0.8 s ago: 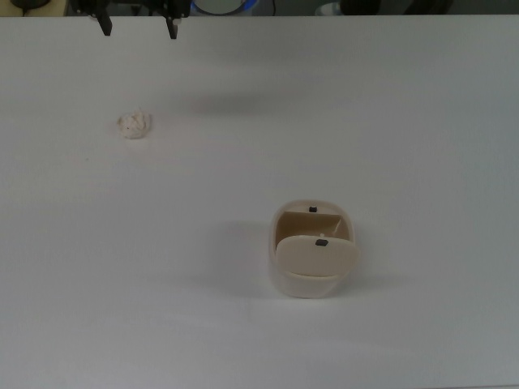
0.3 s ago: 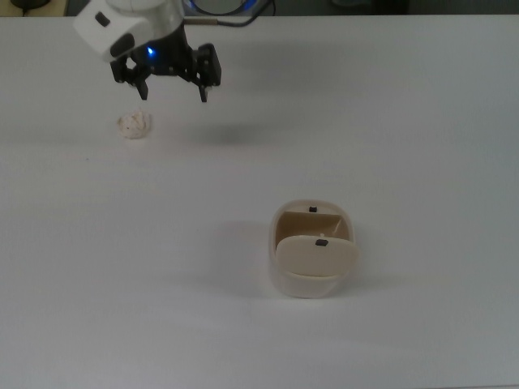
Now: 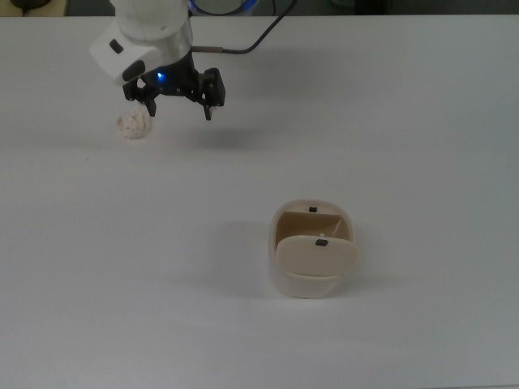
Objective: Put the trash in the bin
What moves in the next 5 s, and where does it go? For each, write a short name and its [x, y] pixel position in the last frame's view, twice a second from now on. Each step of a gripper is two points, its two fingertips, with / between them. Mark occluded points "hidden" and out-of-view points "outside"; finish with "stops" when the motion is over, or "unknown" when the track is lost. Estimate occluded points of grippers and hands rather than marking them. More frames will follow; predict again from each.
crumpled white paper ball: [135, 125] [135, 125] [135, 125] [135, 125] [135, 125] [129, 129] [141, 148] [215, 190] [298, 223] hidden hidden
black two-finger gripper: [152, 115]/[208, 119] [151, 123]/[202, 131] [131, 109]/[179, 122] [112, 103]/[158, 119] [111, 109]/[155, 125] [116, 119]/[146, 133] [136, 138]/[157, 152] [212, 180]/[232, 195] [293, 217]/[317, 230] [283, 211]/[331, 226] [217, 114]/[279, 125]

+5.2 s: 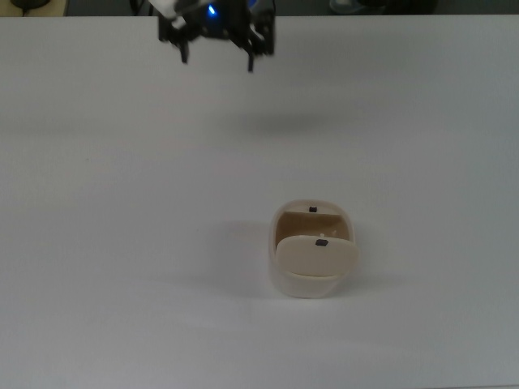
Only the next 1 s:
black two-finger gripper: [185, 63]/[251, 71] [103, 15]/[172, 18] [88, 22]/[156, 25]

